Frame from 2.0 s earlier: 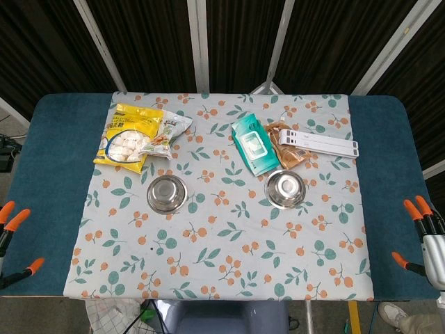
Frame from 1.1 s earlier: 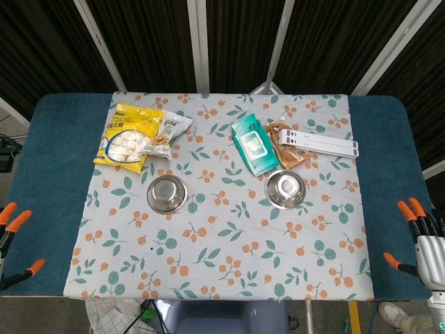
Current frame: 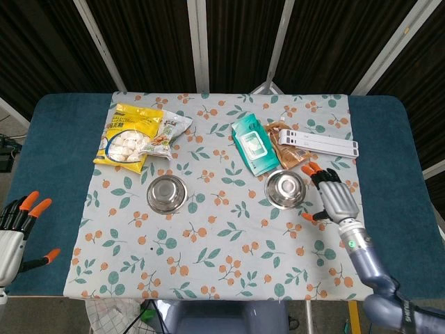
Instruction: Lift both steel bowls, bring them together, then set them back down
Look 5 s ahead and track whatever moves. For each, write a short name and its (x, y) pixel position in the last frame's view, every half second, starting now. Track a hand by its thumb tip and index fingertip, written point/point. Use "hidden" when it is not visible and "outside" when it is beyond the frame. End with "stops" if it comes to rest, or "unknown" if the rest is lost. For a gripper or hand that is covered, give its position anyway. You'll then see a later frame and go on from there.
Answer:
steel bowl: (285, 189) (285, 189) (285, 189) (284, 193) (283, 195) (282, 194) (280, 193) (291, 183) (308, 177) (318, 174) (322, 173)
left robot hand: (59, 250)/(51, 200) (54, 246)/(42, 198) (54, 246)/(42, 198) (53, 246)/(41, 197) (52, 246)/(41, 197) (52, 246)/(40, 197) (64, 241)/(60, 194) (99, 223)/(105, 177) (141, 214)/(152, 173) (163, 212)/(173, 174) (170, 213)/(180, 175)
right robot hand: (302, 214)/(302, 168) (273, 206)/(273, 163) (282, 207)/(281, 168) (279, 209)/(279, 170) (278, 211)/(278, 173) (277, 210)/(276, 174) (276, 209)/(275, 173) (287, 201)/(287, 163) (303, 195)/(305, 155) (312, 192)/(316, 152) (316, 191)/(320, 151)

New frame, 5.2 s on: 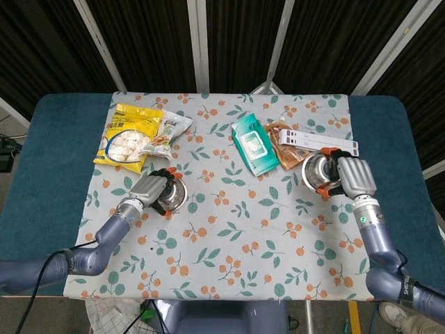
steel bowl: (167, 194) (167, 194) (167, 194) (168, 193) (168, 175) (164, 170) (175, 172) (186, 175) (199, 182) (205, 184) (207, 186)
steel bowl: (323, 172) (325, 171) (326, 170) (328, 169) (319, 161) (304, 160) (287, 164) (269, 171) (251, 176) (238, 181) (232, 186)
left robot hand: (171, 214)/(181, 176) (170, 213)/(179, 179) (172, 211)/(181, 179) (172, 207)/(180, 178) (174, 193)/(178, 157) (170, 191)/(170, 149) (180, 194)/(178, 150) (192, 198)/(189, 153) (204, 205)/(203, 161) (210, 208)/(209, 164) (211, 210)/(211, 166)
right robot hand: (316, 190)/(321, 150) (318, 189)/(323, 150) (320, 189)/(325, 149) (322, 188)/(327, 148) (311, 181)/(318, 138) (299, 181)/(303, 136) (285, 185)/(284, 140) (267, 192)/(265, 146) (249, 197)/(247, 151) (237, 204)/(235, 157) (230, 208)/(228, 163)

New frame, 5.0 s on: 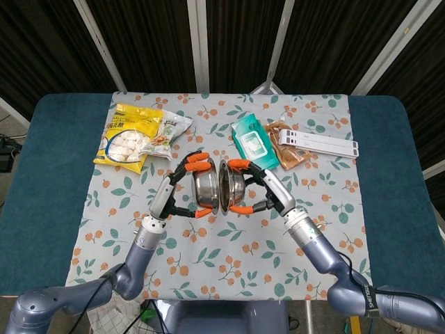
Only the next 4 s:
steel bowl: (207, 186) (211, 191) (214, 192) (187, 177) (154, 183) (143, 192) (150, 194) (154, 194) (154, 194)
steel bowl: (232, 186) (232, 189) (232, 193) (268, 171) (302, 169) (298, 179) (297, 187) (295, 191) (293, 191)
left robot hand: (211, 210)/(211, 166) (215, 215)/(216, 171) (218, 215)/(219, 171) (193, 201)/(194, 159) (160, 203)/(166, 164) (152, 206)/(153, 171) (165, 207)/(165, 168) (172, 204)/(171, 159) (140, 196)/(138, 146)
right robot hand: (230, 208)/(228, 163) (229, 209)/(227, 165) (230, 215)/(226, 170) (263, 193)/(264, 148) (300, 190)/(295, 149) (299, 198)/(285, 161) (302, 204)/(284, 170) (301, 207)/(283, 168) (314, 192)/(310, 146)

